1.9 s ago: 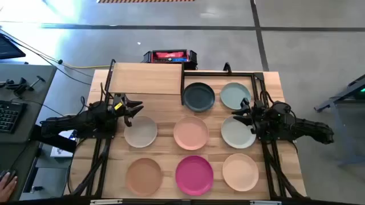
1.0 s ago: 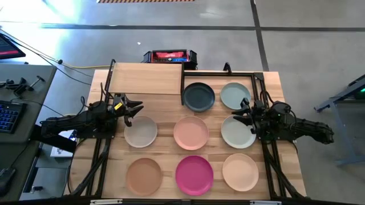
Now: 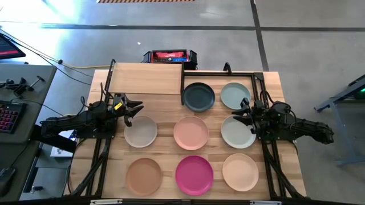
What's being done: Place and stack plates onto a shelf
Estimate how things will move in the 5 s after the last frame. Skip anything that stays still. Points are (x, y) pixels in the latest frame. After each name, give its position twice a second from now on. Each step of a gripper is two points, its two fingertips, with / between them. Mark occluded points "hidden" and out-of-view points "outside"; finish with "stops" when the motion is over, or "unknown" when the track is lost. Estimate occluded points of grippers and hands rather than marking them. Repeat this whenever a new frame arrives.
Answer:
robot's left gripper: (143, 103)/(144, 107) (143, 103)/(144, 107) (143, 103)/(144, 107) (143, 103)/(143, 106) (142, 102)/(143, 106) (143, 103)/(143, 105) (137, 92)/(137, 94) (121, 81)/(120, 84) (131, 81)/(131, 84) (138, 84)/(138, 87) (143, 86)/(144, 89)
robot's right gripper: (233, 117)/(232, 114) (233, 117)/(232, 114) (233, 117)/(232, 114) (233, 117)/(232, 114) (233, 117)/(232, 114) (234, 116)/(233, 113) (237, 107)/(236, 104) (252, 100)/(250, 96) (244, 94)/(244, 90) (225, 94)/(225, 89) (213, 94)/(214, 90)

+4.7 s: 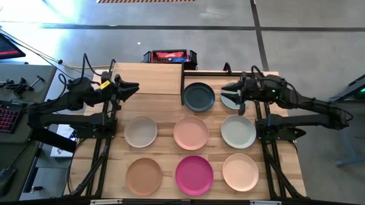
dark teal plate: (199, 97) (199, 97) (199, 97) (199, 97) (199, 97) (199, 96) (198, 96) (201, 96) (204, 95) (204, 92) (206, 87)
robot's left gripper: (140, 85)/(140, 88) (145, 87)/(145, 90) (149, 90)/(150, 93) (154, 94)/(155, 97) (158, 97)/(159, 99) (159, 97)/(160, 100) stops
robot's right gripper: (220, 94)/(220, 89) (212, 100)/(212, 96) (206, 109)/(205, 105) (205, 116)/(204, 112) (204, 114)/(204, 111) (204, 111)/(203, 107) (204, 112)/(204, 109) (205, 111)/(204, 109) (204, 110)/(204, 110) (203, 105)/(203, 105) (205, 99)/(205, 99)

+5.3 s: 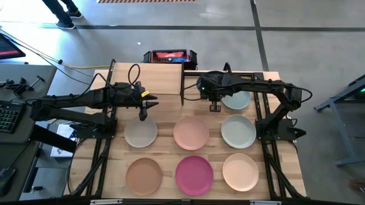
dark teal plate: (213, 85) (216, 80) (205, 68) (182, 59) (162, 72) (158, 77) (159, 77) (161, 77) (163, 76) stops
robot's left gripper: (158, 98)/(159, 102) (157, 94)/(158, 99) (153, 88)/(155, 92) (145, 82)/(147, 85) (136, 78)/(139, 81) (136, 79)/(138, 83) (136, 80)/(138, 83) (136, 80)/(138, 83) (136, 80)/(139, 83) (136, 80)/(139, 83) (139, 93)/(141, 96)
robot's right gripper: (211, 97)/(211, 97) (212, 93)/(212, 93) (201, 83)/(201, 83) (179, 77)/(179, 77) (164, 89)/(164, 89) (163, 95)/(163, 95) (168, 91)/(168, 91) (169, 91)/(169, 91) (171, 92)/(170, 90) (171, 92)/(170, 90) (180, 99)/(179, 96)

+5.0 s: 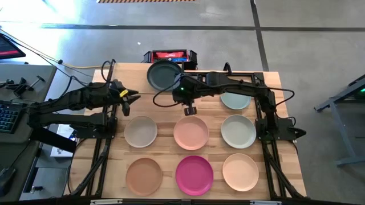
light pink plate: (191, 133) (191, 133) (191, 133) (191, 133) (191, 133) (191, 133) (191, 133) (191, 134) (191, 139) (191, 132) (183, 108)
robot's left gripper: (139, 93)/(141, 96) (146, 106)/(147, 109) (155, 115)/(157, 117) (164, 122)/(166, 125) (171, 125)/(174, 126) (172, 127)/(175, 129) (174, 129)/(177, 130) (176, 130)/(178, 130) (178, 131)/(178, 131) (180, 123)/(180, 123) (171, 100)/(171, 100)
robot's right gripper: (180, 99)/(179, 96) (196, 113)/(196, 111) (197, 121)/(198, 119) (199, 128)/(199, 125) (205, 117)/(205, 115) (208, 115)/(208, 112) (208, 115)/(208, 112) (208, 115)/(208, 112) (208, 114)/(208, 111) stops

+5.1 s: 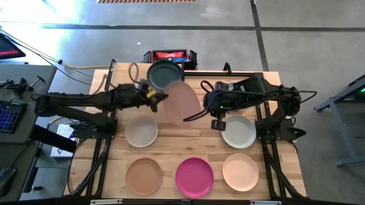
light pink plate: (181, 102) (172, 85) (163, 67) (164, 69) (163, 74) (162, 74) (162, 77) stops
robot's left gripper: (168, 94)/(168, 94) (151, 68)/(151, 68) (147, 59)/(147, 59) (149, 62)/(149, 62) (147, 67)/(148, 67) (146, 67)/(146, 67) (147, 69)/(148, 69) (147, 69)/(150, 70) (149, 73)/(151, 73) (149, 76)/(151, 77) (147, 77)/(150, 78)
robot's right gripper: (207, 111)/(208, 108) (207, 105)/(208, 102) (207, 104)/(208, 101) (206, 99)/(207, 97) (206, 100)/(207, 97) stops

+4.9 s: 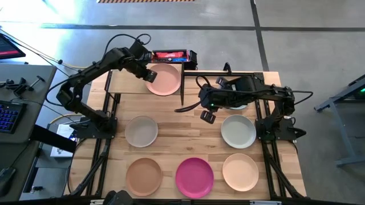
robot's left gripper: (149, 77)/(151, 78) (144, 75)/(147, 76) (138, 72)/(140, 73) (137, 75)/(139, 76) (138, 76)/(140, 77) (132, 71)/(134, 72) (122, 76)/(125, 78) (117, 82)/(120, 83) stops
robot's right gripper: (204, 102)/(205, 100) (204, 102)/(205, 100) (204, 102)/(205, 100) (204, 102)/(205, 100) (204, 102)/(205, 100) (205, 99)/(206, 97) (214, 101)/(215, 99) (221, 120)/(222, 119) (220, 130)/(223, 128) (219, 136)/(224, 134) (220, 137)/(224, 135)

